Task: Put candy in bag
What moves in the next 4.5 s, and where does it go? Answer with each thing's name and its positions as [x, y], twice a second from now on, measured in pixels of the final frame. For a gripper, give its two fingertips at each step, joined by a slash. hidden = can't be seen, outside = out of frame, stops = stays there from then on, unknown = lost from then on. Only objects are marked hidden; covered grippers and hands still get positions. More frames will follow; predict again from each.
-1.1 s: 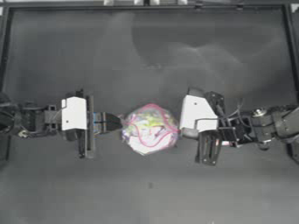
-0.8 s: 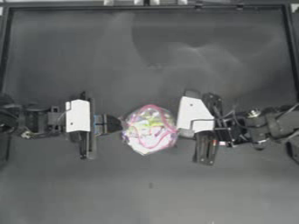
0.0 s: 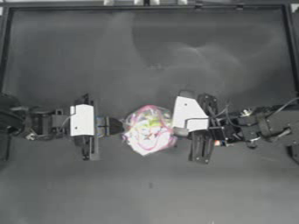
right gripper: [171, 130]/[171, 133] [171, 130]/[171, 133] [171, 130]/[170, 133] [178, 118]/[173, 143] [189, 117]/[184, 142] [202, 119]/[196, 143] [213, 121]/[207, 144] [215, 123]/[209, 146] [215, 125]/[209, 147] [215, 127]/[209, 149]

